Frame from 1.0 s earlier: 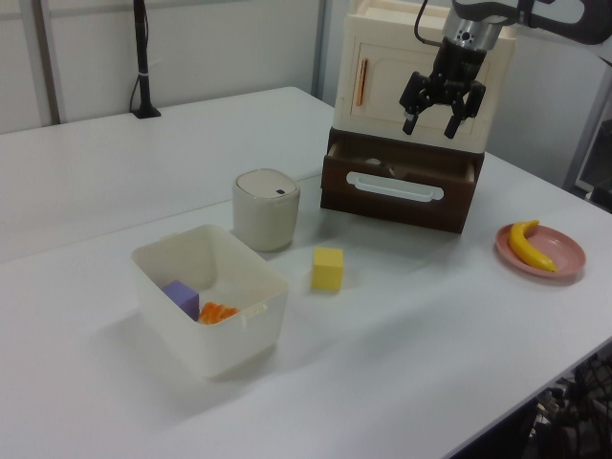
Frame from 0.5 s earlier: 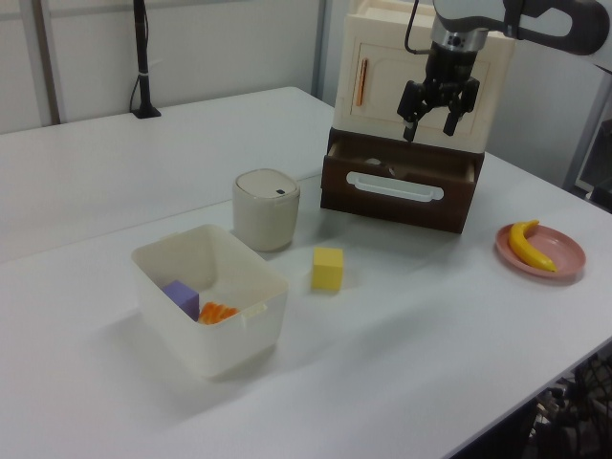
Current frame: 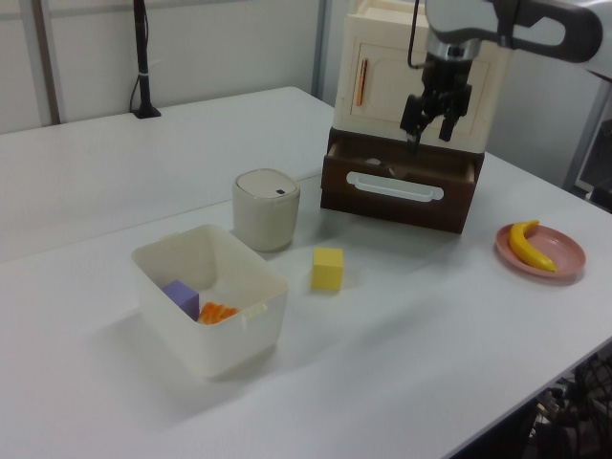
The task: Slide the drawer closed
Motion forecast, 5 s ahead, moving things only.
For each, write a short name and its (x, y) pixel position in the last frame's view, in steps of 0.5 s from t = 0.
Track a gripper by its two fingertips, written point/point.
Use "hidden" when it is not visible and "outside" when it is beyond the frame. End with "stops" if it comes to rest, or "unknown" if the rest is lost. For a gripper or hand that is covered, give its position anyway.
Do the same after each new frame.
brown drawer with white handle: (399, 177) (399, 177) (399, 177) (399, 177) (399, 177) (399, 175) (402, 170) (403, 166) (404, 162) stops
gripper: (443, 141)/(412, 152) (417, 176)/(399, 187) (387, 188)/(386, 188) (364, 214)/(363, 214) (359, 215)/(359, 215) (372, 206)/(371, 206) (388, 194)/(387, 194) (394, 186)/(394, 185) (400, 180)/(399, 180) (404, 182)/(404, 182) (382, 176)/(362, 174)

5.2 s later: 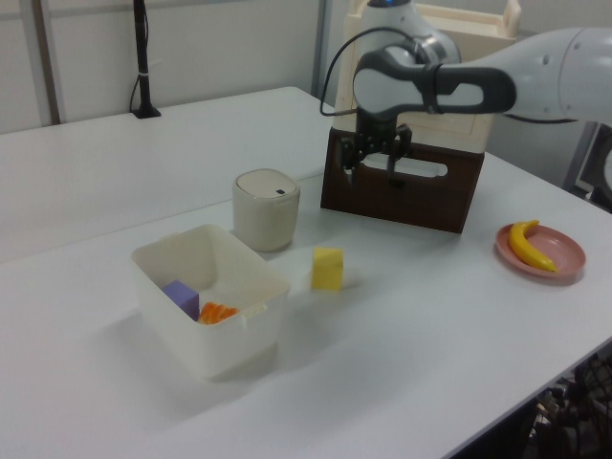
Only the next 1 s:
gripper: (388, 174)/(354, 180) (433, 135)/(394, 143) (435, 135)/(396, 143)

